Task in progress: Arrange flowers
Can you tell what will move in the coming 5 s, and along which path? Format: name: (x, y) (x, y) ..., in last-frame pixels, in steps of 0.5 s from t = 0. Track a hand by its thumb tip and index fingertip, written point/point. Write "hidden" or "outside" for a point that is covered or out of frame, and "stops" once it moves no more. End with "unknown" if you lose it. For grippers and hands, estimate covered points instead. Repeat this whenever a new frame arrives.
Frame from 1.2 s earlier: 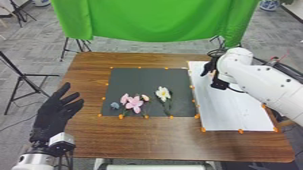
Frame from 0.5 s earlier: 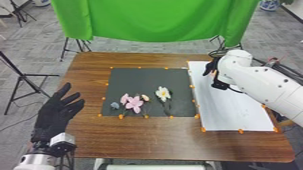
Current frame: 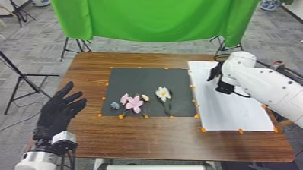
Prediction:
left hand: (71, 83)/(81, 94) (72, 84)/(81, 94) (71, 85)/(81, 95) (71, 86)/(81, 96) (70, 86)/(80, 96) (70, 86)/(80, 97) (70, 87)/(80, 97) (71, 87)/(81, 97) (72, 88)/(81, 98) (69, 89)/(79, 98) (54, 87)/(66, 97)
right hand: (208, 80)/(217, 77) (216, 85)/(223, 81) (217, 87)/(224, 83) (215, 89)/(221, 86) (202, 95)/(207, 92) (188, 101)/(192, 97) (176, 106)/(180, 102) (172, 108)/(178, 102) (168, 109)/(171, 98) (175, 102)/(169, 85) (217, 62)/(205, 57)

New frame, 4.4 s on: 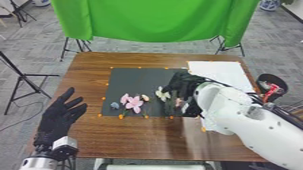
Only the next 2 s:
left hand: (72, 89)/(81, 99) (57, 87)/(69, 97) (42, 87)/(57, 96) (33, 86)/(48, 95) (37, 84)/(50, 94)
right hand: (167, 110)/(162, 91) (208, 70)/(197, 63) (242, 39)/(227, 41) (246, 40)/(231, 44) (245, 38)/(229, 44)

